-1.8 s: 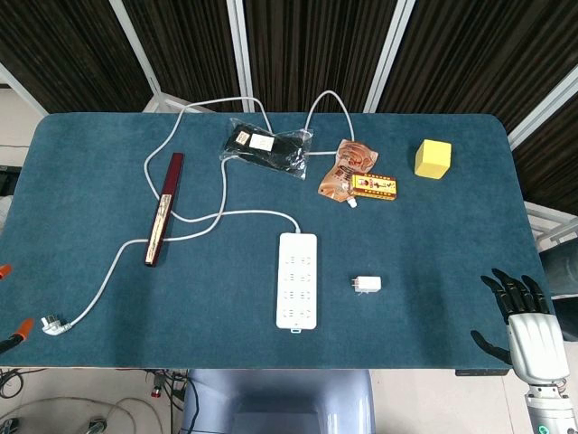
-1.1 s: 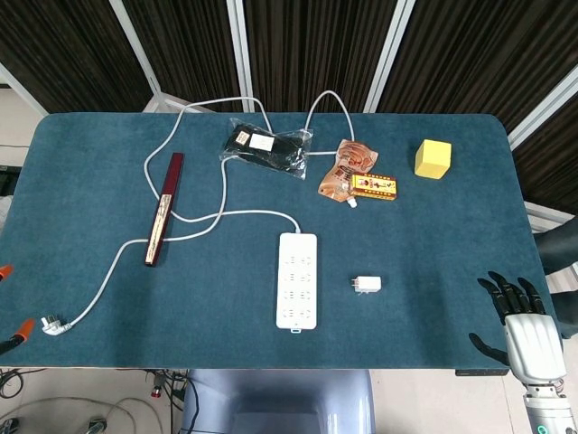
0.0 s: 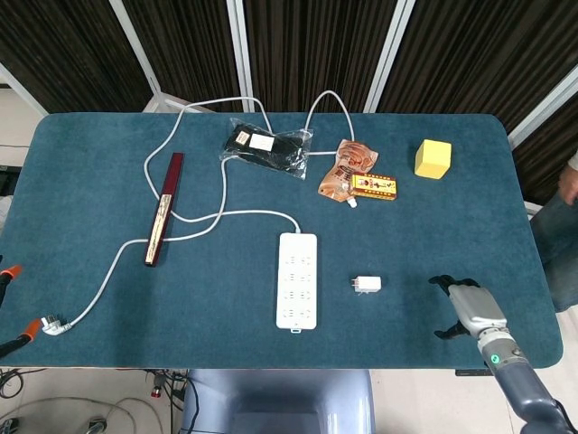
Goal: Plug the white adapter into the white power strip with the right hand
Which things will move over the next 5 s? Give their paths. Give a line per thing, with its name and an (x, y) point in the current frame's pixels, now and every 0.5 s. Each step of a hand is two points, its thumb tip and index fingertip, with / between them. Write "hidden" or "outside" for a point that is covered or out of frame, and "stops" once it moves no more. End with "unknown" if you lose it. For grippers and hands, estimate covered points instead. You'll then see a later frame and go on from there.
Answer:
white adapter: (367, 284) (367, 284) (367, 284) (367, 284) (363, 284) (358, 284) (352, 283) stops
right robot hand: (435, 333)/(429, 281) (414, 335)/(406, 285) (403, 336)/(394, 287) (394, 336)/(385, 287) (387, 335)/(378, 286) (380, 333)/(370, 287) (372, 326)/(364, 286) (370, 319)/(362, 275) (369, 309)/(364, 258) (359, 301)/(364, 254) (350, 296)/(360, 262)

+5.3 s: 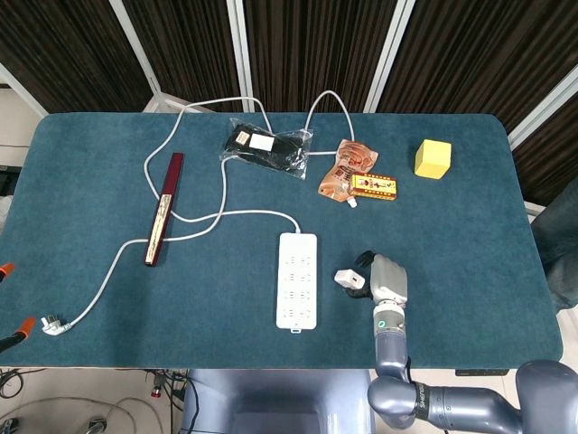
white adapter: (349, 279) (349, 278) (349, 276) (347, 276) (343, 275) (335, 272) (325, 257) (321, 253) (327, 258) (320, 252) (311, 254)
right robot hand: (347, 290)/(356, 263) (342, 288)/(350, 265) (344, 282)/(351, 263) (342, 283)/(349, 263) (338, 282)/(344, 262) (331, 280)/(335, 258) (322, 265)/(321, 241) (320, 262)/(315, 239) (326, 267)/(321, 244) (318, 263)/(315, 238) (309, 264)/(306, 240)

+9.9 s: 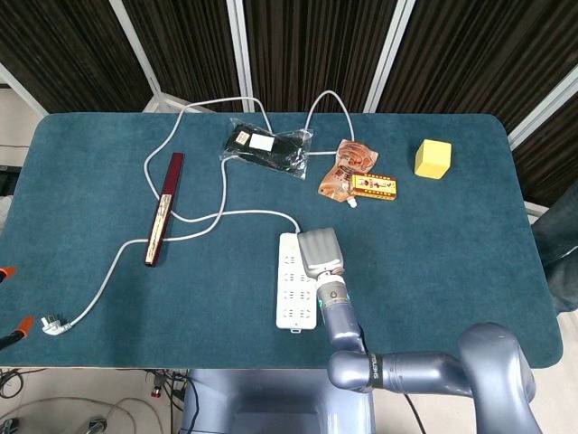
right robot hand: (308, 267)/(303, 244) (307, 268)/(303, 246) (306, 268)/(301, 247) (305, 270)/(299, 248) (303, 270)/(297, 249) (304, 272)/(298, 249) (306, 272)/(299, 248) (308, 271)/(298, 242) (337, 258)/(331, 219) (392, 259)/(391, 212) (448, 300)/(448, 252)

